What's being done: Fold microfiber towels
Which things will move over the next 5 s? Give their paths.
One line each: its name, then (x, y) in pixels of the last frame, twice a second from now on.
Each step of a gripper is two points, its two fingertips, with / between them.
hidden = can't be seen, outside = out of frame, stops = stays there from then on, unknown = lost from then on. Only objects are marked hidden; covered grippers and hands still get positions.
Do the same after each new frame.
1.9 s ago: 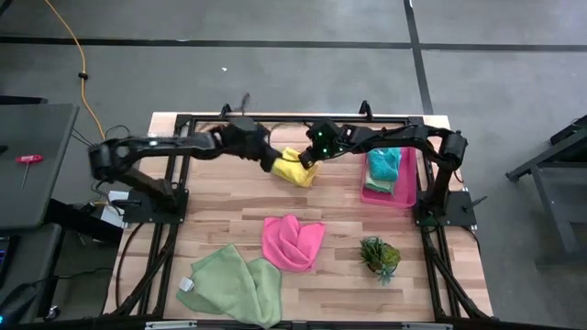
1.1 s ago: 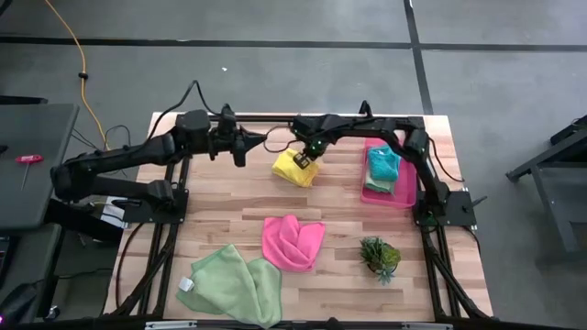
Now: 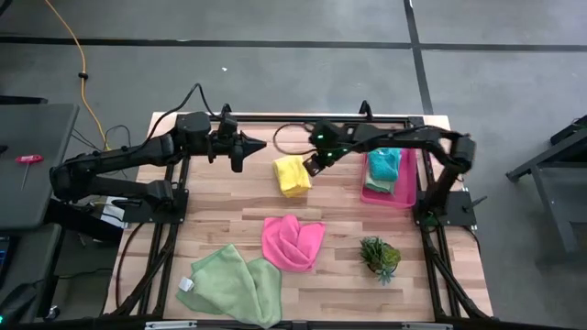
yellow microfiber towel: (292, 175) (292, 175) (291, 175) (291, 175) (292, 170) (315, 155) (352, 156) (391, 160) (413, 163) (406, 163) (400, 161)
robot's right gripper: (310, 167)/(310, 167) (304, 166)/(314, 162) (295, 173)/(308, 168) (288, 181)/(301, 177) (295, 173)/(296, 173) (318, 152)/(318, 152) (364, 145)/(364, 145) (408, 150)/(408, 150) (413, 158)/(413, 158) (386, 158)/(386, 158) (394, 156)/(394, 156)

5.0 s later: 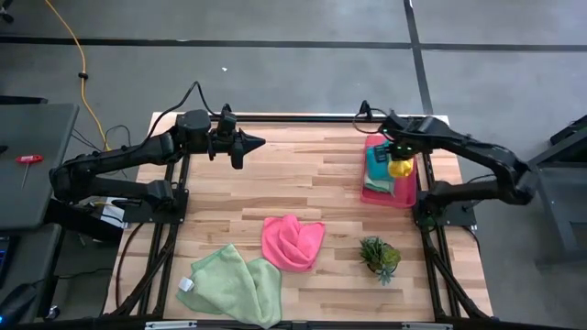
yellow microfiber towel: (400, 161) (388, 152) (376, 158) (377, 157) (378, 156) (379, 155) (383, 157) stops
robot's right gripper: (394, 156)/(394, 156) (388, 153)/(388, 153) (378, 157)/(378, 157) (388, 171)/(388, 171) (387, 156)/(387, 156) (379, 155)/(379, 155) (385, 161)/(385, 161) (389, 155)/(396, 155) (390, 142)/(399, 142) (382, 154)/(382, 154) (378, 144)/(378, 144)

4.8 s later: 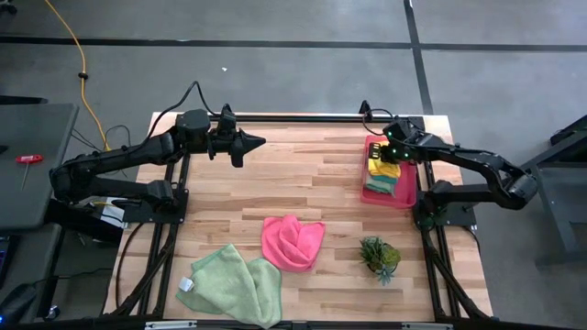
robot's left gripper: (266, 141)/(266, 141) (266, 141)/(266, 141) (265, 141)/(265, 141) (265, 141)/(265, 141) (262, 153)/(262, 156) (260, 160)/(261, 164) stops
robot's right gripper: (380, 158)/(380, 158) (370, 110)/(370, 110) (339, 144)/(339, 144) (333, 158)/(337, 147) (329, 210)/(329, 195) (324, 230)/(323, 216) (319, 227)/(320, 216) (322, 224)/(322, 223) (322, 223)/(322, 223) (323, 229)/(323, 221) (323, 220)/(323, 219)

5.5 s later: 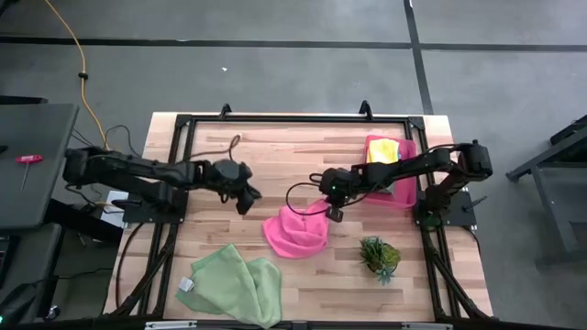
pink microfiber towel: (298, 230) (298, 230) (298, 230) (292, 223) (283, 208) (281, 194) (278, 181) (277, 183) stops
robot's left gripper: (260, 195)/(261, 197) (266, 214)/(268, 220) (266, 218)/(268, 226) (263, 221)/(263, 223) (243, 182)/(243, 183) (227, 169)/(227, 169) (230, 198)/(232, 199) (240, 188)/(245, 195) (256, 152)/(262, 159) (266, 149)/(272, 155) (265, 149)/(271, 155)
robot's right gripper: (326, 201)/(326, 201) (326, 201)/(326, 201) (325, 201)/(325, 201) (325, 200)/(325, 200) (316, 175)/(316, 175) (331, 157)/(331, 157) (328, 165)/(328, 165) (326, 170)/(326, 170) stops

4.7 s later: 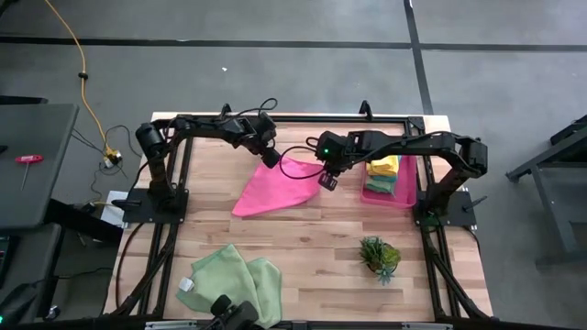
pink microfiber towel: (276, 187) (276, 187) (276, 184) (278, 142) (283, 121) (287, 103) (288, 127) (290, 149) (291, 164) (292, 178) (293, 185)
robot's left gripper: (265, 149)/(271, 155) (267, 151)/(269, 154) (268, 143)/(268, 143) (245, 118)/(245, 118) (232, 97)/(232, 97) (232, 85)/(232, 85) (238, 120)/(238, 120) (244, 163)/(244, 163) (240, 206)/(240, 206) (241, 189)/(241, 189) (245, 177)/(245, 177)
robot's right gripper: (325, 169)/(325, 169) (325, 168)/(325, 168) (324, 166)/(324, 166) (326, 133)/(326, 133) (334, 109)/(334, 109) (338, 92)/(338, 92) (338, 116)/(338, 116) (338, 167)/(338, 167) (337, 204)/(337, 204) (335, 186)/(335, 186) (334, 178)/(334, 178)

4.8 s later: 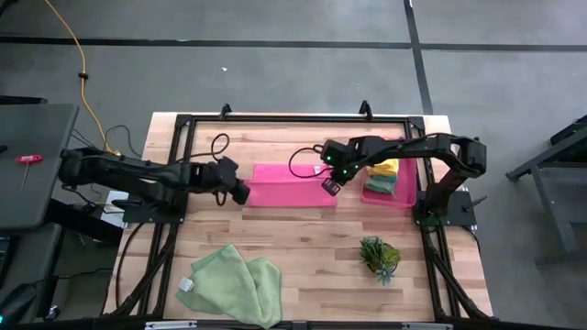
robot's left gripper: (242, 182)/(242, 182) (248, 173)/(248, 173) (248, 169)/(248, 169) (247, 167)/(247, 167) (243, 162)/(248, 165) (251, 175)/(256, 178) (260, 189)/(263, 194) (256, 195)/(256, 202) (257, 194)/(257, 201) (255, 200)/(255, 201) (255, 200)/(255, 200)
robot's right gripper: (335, 180)/(335, 180) (334, 175)/(334, 175) (334, 169)/(334, 169) (334, 168)/(334, 168) (334, 164)/(341, 159) (332, 175)/(340, 170) (331, 190)/(336, 182) (329, 199)/(331, 188) (328, 199)/(331, 188) (331, 204)/(331, 192) (335, 203)/(334, 194)

